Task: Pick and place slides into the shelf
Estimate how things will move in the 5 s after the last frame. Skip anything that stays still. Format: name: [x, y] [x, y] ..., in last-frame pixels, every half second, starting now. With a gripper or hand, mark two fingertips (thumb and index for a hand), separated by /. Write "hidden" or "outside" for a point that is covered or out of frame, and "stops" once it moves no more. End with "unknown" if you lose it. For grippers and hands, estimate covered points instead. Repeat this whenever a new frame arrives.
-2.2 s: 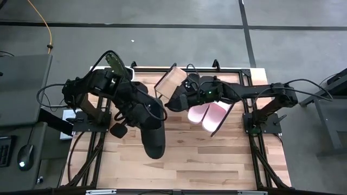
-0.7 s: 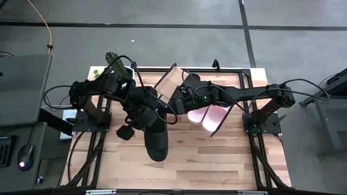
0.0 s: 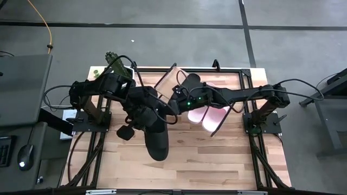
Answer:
black slide: [156, 131] [155, 129] [155, 126] [155, 116] [156, 102] [162, 93] [167, 83] [169, 80] [170, 80] [170, 82] [170, 84]
robot's left gripper: [149, 134]/[149, 134] [149, 134]/[149, 134] [153, 127]/[150, 132] [153, 107]/[149, 117] [139, 93]/[137, 102] stops
robot's right gripper: [156, 112]/[159, 112] [157, 111]/[157, 111] [157, 109]/[157, 108] [157, 102]/[158, 101] [160, 84]/[160, 84] [167, 80]/[168, 80] [172, 69]/[173, 69] [176, 67]/[177, 68] [175, 67]/[176, 67] [178, 71]/[179, 71] [177, 73]/[179, 73]

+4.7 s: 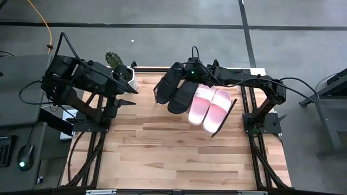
robot's right gripper: [177, 72]/[179, 72] [176, 73]/[179, 73] [173, 74]/[180, 74] [178, 80]/[185, 80] [171, 81]/[178, 81] [173, 85]/[175, 85] [171, 89]/[172, 89] [174, 91]/[174, 91] [170, 87]/[170, 87] [172, 89]/[172, 89] [168, 87]/[168, 87]

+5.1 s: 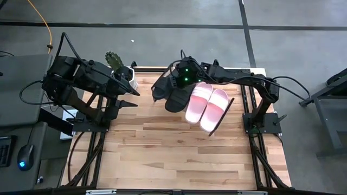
robot's left gripper: [140, 96]/[137, 106] [140, 96]/[137, 106] [140, 96]/[138, 106] [140, 94]/[138, 104] [128, 80]/[128, 90] [123, 78]/[122, 87] [125, 87]/[124, 95] [125, 89]/[124, 96] [124, 94]/[122, 100] [123, 101]/[123, 102] [122, 101]/[122, 101]
robot's right gripper: [167, 86]/[167, 86] [167, 83]/[167, 83] [167, 86]/[167, 86] [158, 71]/[158, 71] [166, 51]/[166, 51] [204, 54]/[204, 54] [216, 70]/[216, 70] [230, 78]/[230, 78] [229, 85]/[229, 85] [226, 87]/[226, 87] [224, 91]/[224, 91]

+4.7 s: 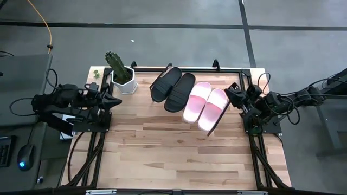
robot's left gripper: [123, 101]/[123, 102] [122, 102]/[122, 102] [127, 107]/[127, 107] [133, 111]/[133, 111] [133, 110]/[133, 110] [133, 111]/[133, 111] [134, 111]/[134, 111] [134, 112]/[134, 112] [135, 115]/[135, 115] stops
robot's right gripper: [226, 89]/[226, 89] [222, 91]/[222, 91] [222, 92]/[222, 92] [219, 93]/[219, 93] [219, 94]/[219, 94] [231, 96]/[231, 96] [244, 92]/[244, 92] [236, 97]/[236, 97] [225, 105]/[225, 105] [222, 110]/[222, 110] [223, 110]/[223, 110]

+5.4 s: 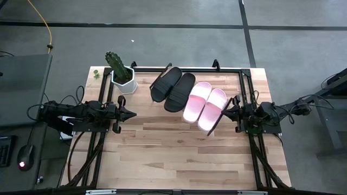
human hand: outside outside outside outside outside outside outside outside outside [1, 179]/[7, 166] [7, 167]/[19, 152]

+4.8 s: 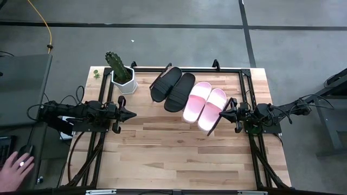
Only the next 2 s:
human hand: [3, 170]/[16, 152] [14, 164]/[22, 152] stops

